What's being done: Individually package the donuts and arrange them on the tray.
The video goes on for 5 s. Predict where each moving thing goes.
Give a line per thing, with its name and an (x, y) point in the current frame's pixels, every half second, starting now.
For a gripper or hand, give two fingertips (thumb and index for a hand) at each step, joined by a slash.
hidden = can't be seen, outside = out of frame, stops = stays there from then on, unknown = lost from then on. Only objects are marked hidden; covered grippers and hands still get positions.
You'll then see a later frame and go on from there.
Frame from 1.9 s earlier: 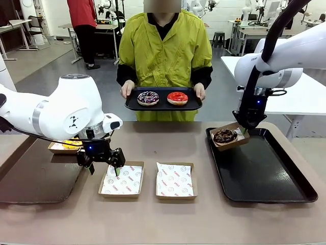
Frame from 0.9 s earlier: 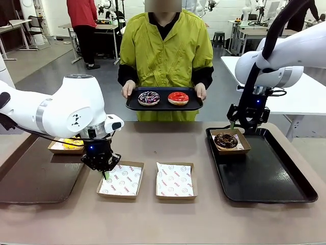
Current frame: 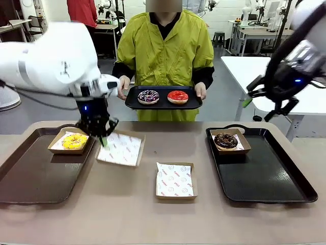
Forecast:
paper-lined cardboard box: (121, 148) (128, 127) (133, 120) (133, 121) (133, 120) (134, 121) (134, 122) (134, 122) (116, 115) (69, 121) (61, 131)
dark donut with colorful sprinkles: (148, 97) (148, 96) (147, 95) (147, 87) (143, 101) (138, 116) (135, 120) (135, 120) (121, 115) (77, 121) (68, 131)
red glazed donut: (178, 97) (177, 96) (176, 95) (176, 95) (177, 96) (177, 98) (175, 99) (167, 100) (167, 101) (169, 100) (173, 100)
small black serving tray: (164, 97) (162, 96) (162, 96) (162, 96) (164, 97) (164, 98) (161, 100) (153, 101) (153, 101) (154, 101) (159, 100)
hand on the left: (126, 89)/(125, 99) (148, 89)/(143, 96) (157, 93)/(151, 98) (157, 86)/(151, 90) (156, 99)/(150, 103) (148, 101)/(143, 106) (136, 90)/(131, 95) (120, 94)/(117, 98) (117, 97)/(115, 100) (118, 97)/(116, 101) (123, 96)/(120, 99)
hand on the right: (199, 96)/(202, 100) (198, 95)/(201, 98) (197, 94)/(200, 98) (197, 94)/(200, 98) (198, 95)/(201, 99) (198, 96)/(201, 100) (196, 97)/(199, 101) (188, 100)/(192, 103) (188, 100)/(192, 103) (190, 99)/(194, 102) (195, 99)/(198, 102)
robot's left gripper: (104, 148)/(104, 148) (112, 118)/(111, 118) (117, 118)/(117, 118) (118, 118)/(117, 118) (118, 118)/(117, 118) (118, 118)/(117, 118) (118, 118)/(117, 118) (118, 118)/(117, 118) (98, 109)/(98, 109) (53, 115)/(52, 115) (37, 132)/(37, 132)
robot's right gripper: (264, 121)/(243, 109) (299, 132)/(287, 110) (324, 143)/(322, 119) outside outside outside outside outside (305, 133)/(297, 111) (261, 129)/(241, 114) (241, 145)/(218, 136)

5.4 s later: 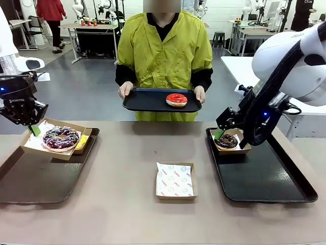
paper-lined cardboard box: (53, 139) (51, 139) (37, 143) (20, 149) (19, 151) (21, 155) (24, 159) (29, 163) (32, 168) (32, 171) (32, 171)
dark donut with colorful sprinkles: (61, 139) (58, 139) (44, 143) (25, 151) (24, 153) (27, 157) (32, 160) (36, 164) (38, 168) (38, 171) (36, 171)
robot's left gripper: (36, 135)/(36, 135) (37, 134)/(36, 134) (18, 136)/(18, 136) (1, 144)/(0, 144) (1, 147)/(1, 147) (2, 151)/(2, 151) (7, 155)/(7, 156) (11, 160)/(11, 160) (21, 162)/(10, 162) (23, 162)/(10, 163) (28, 159)/(3, 159)
robot's right gripper: (240, 147)/(217, 138) (240, 147)/(217, 138) (231, 152)/(205, 147) (214, 166)/(188, 164) (208, 169)/(183, 167) (208, 171)/(183, 168) (207, 180)/(182, 176) (205, 183)/(180, 180) (198, 183)/(184, 182) (192, 185)/(189, 184) (191, 184)/(190, 184)

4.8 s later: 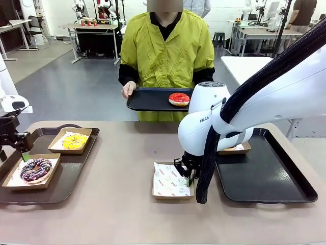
paper-lined cardboard box: (173, 181) (173, 181) (171, 167) (171, 129) (170, 124) (170, 122) (170, 122) (170, 122) (170, 123) (170, 124) (195, 117)
red glazed donut: (179, 100) (179, 100) (178, 99) (177, 97) (176, 97) (175, 97) (169, 86) (165, 109) (167, 119) (169, 122) (191, 116)
small black serving tray: (165, 99) (165, 99) (164, 99) (163, 98) (161, 97) (161, 99) (161, 98) (162, 101) (161, 101) (157, 101) (152, 100)
hand on the left: (130, 95)/(127, 99) (130, 95)/(127, 99) (129, 94)/(127, 98) (130, 92)/(122, 104) (171, 84)/(167, 90) (178, 93)/(174, 104) (175, 83)/(170, 88) (172, 100)/(167, 109) (162, 96)/(158, 103) (127, 93)/(122, 101) (116, 94)/(112, 100)
hand on the right: (201, 97)/(204, 102) (201, 97)/(204, 102) (200, 97)/(203, 101) (199, 96)/(202, 101) (198, 96)/(201, 100) (197, 97)/(200, 101) (197, 96)/(200, 100) (199, 99)/(202, 102) (197, 99)/(200, 102) (193, 99)/(196, 103) (188, 98)/(191, 101)
robot's left gripper: (26, 161)/(6, 161) (28, 158)/(2, 158) (29, 138)/(7, 146) outside outside stops
robot's right gripper: (193, 185)/(188, 184) (191, 184)/(190, 184) (191, 169)/(190, 169) (192, 130)/(191, 130) (189, 123)/(189, 123) (189, 122)/(189, 122) (189, 122)/(188, 122) (189, 122)/(188, 122) (189, 122)/(188, 122) (189, 122)/(188, 122) (205, 113)/(204, 113)

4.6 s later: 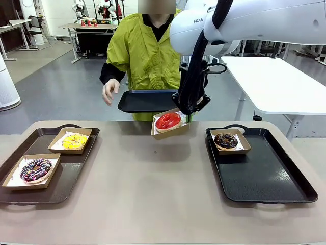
paper-lined cardboard box: (170, 124) (201, 116) (235, 128) (257, 141) (259, 145) (261, 150) (264, 160) (263, 166) (262, 169) (262, 171) (263, 172)
red glazed donut: (169, 122) (197, 115) (229, 128) (250, 141) (253, 146) (255, 151) (258, 162) (257, 167) (256, 170) (257, 171) (258, 172)
small black serving tray: (156, 101) (151, 100) (149, 100) (159, 98) (183, 92) (208, 85) (226, 78) (247, 77) (265, 79) (270, 86) (275, 93)
hand on the left: (117, 92)/(112, 102) (116, 95)/(112, 99) (115, 96)/(111, 99) (126, 95)/(123, 99) (155, 92)/(154, 96) (184, 88)/(184, 93) (217, 85)/(217, 88) (249, 86)/(247, 89) (276, 89)/(271, 92) (282, 96)/(281, 100) (288, 102)/(291, 107)
hand on the right: (192, 99)/(195, 103) (187, 97)/(190, 101) (185, 98)/(189, 101) (191, 94)/(194, 98) (206, 82)/(210, 87) (222, 71)/(225, 76) (227, 64)/(229, 69) (238, 66)/(238, 69) (250, 70)/(248, 71) (255, 76)/(256, 74) (259, 83)/(265, 77)
robot's right gripper: (189, 121)/(189, 121) (215, 112)/(215, 112) (266, 126)/(266, 126) (272, 140)/(272, 140) (273, 140)/(272, 140) (277, 147)/(277, 147) (282, 162)/(281, 162) (278, 166)/(278, 166) (286, 167)/(268, 165) (288, 161)/(269, 159) (303, 153)/(277, 150)

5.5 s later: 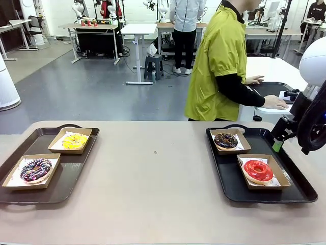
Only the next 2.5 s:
robot's right gripper: (304, 153)/(277, 150) (304, 153)/(277, 150) (317, 138)/(298, 123) outside outside outside

